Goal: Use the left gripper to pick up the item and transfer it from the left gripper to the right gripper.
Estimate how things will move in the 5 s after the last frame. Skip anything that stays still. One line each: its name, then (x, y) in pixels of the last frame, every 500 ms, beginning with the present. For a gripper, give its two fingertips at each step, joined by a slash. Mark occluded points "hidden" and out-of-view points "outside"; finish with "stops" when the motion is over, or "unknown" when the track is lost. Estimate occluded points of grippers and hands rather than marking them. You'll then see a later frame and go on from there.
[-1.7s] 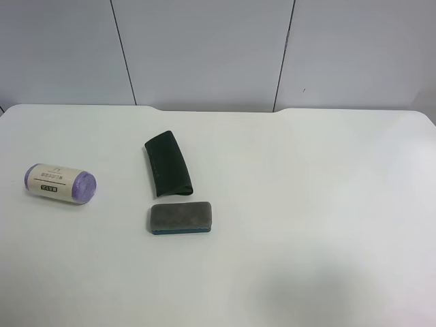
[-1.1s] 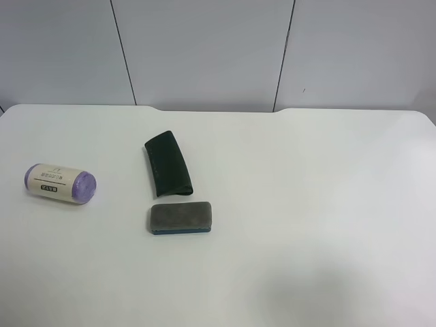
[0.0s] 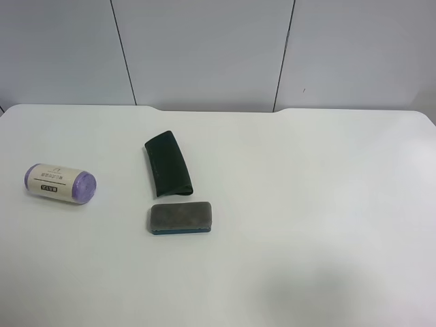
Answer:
purple garbage bag roll with cream label: (60, 183) (60, 183) (60, 183) (60, 183) (60, 183) (60, 184) (58, 178) (50, 165) (58, 150) (96, 141) (149, 164)
left gripper: outside outside outside (75, 152)/(28, 194) (83, 162)/(45, 205) (82, 167)/(53, 207) (76, 166)/(51, 200) (70, 153)/(41, 183) (79, 135)/(60, 159) (114, 123)/(122, 141) (163, 154)/(176, 177)

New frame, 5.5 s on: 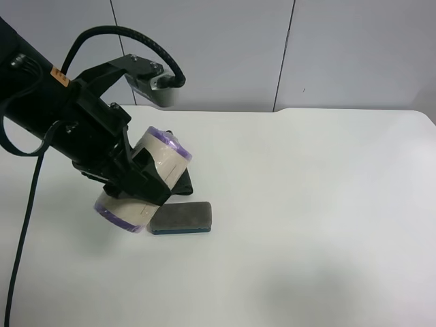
purple garbage bag roll with cream label: (143, 179) (140, 185) (139, 188) (139, 190) (143, 155) (159, 152) (167, 154) (168, 153) (166, 155) (163, 157) (161, 159)
left gripper: (157, 170)/(168, 198) (154, 177)/(164, 207) (150, 178)/(160, 212) (147, 179)/(156, 215) (147, 146)/(158, 182) (158, 143)/(168, 183) (163, 144)/(174, 184) (164, 144)/(175, 183) (162, 145)/(173, 185) (159, 147)/(169, 188) (157, 148)/(166, 190)
right gripper: outside outside outside (399, 176)/(435, 208) (296, 131)/(334, 166) (250, 103)/(279, 157) (214, 106)/(243, 165) (186, 117)/(215, 172) (175, 116)/(203, 167) (172, 111)/(198, 157) (170, 109)/(196, 154)

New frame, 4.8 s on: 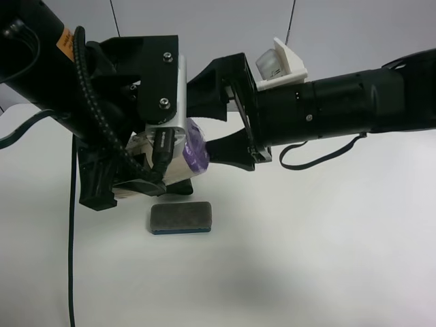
purple garbage bag roll with cream label: (161, 159) (161, 159) (161, 161) (160, 163) (164, 166) (164, 166) (166, 168) (167, 170) (168, 170) (169, 171) (175, 181)
left gripper: (157, 148)/(166, 190) (157, 148)/(166, 190) (157, 149)/(166, 190) (156, 150)/(165, 191) (152, 124)/(168, 201) (113, 100)/(137, 182) outside outside outside outside outside
right gripper: (170, 108)/(196, 151) (170, 110)/(196, 159) (170, 121)/(196, 161) (171, 126)/(196, 157) (173, 134)/(201, 159) (174, 135)/(202, 159) (176, 139)/(203, 160) (177, 141)/(205, 161) (177, 141)/(205, 161) (178, 142)/(206, 162) (182, 152)/(210, 167)

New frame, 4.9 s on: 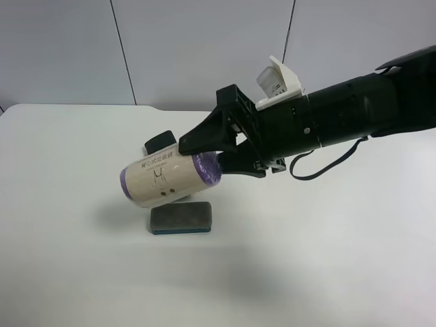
purple garbage bag roll with cream label: (171, 175) (191, 196) (266, 149) (292, 149) (284, 162) (277, 166) (271, 169) stops
right gripper: (179, 146)/(207, 164) (193, 168)/(221, 175) (257, 132)/(284, 130) (280, 137)/(308, 130) (273, 150)/(300, 143) (265, 154)/(300, 145) (259, 156)/(303, 144) (288, 146)/(342, 131) (326, 138)/(385, 123) (374, 197)/(408, 192) (422, 255)/(432, 261)

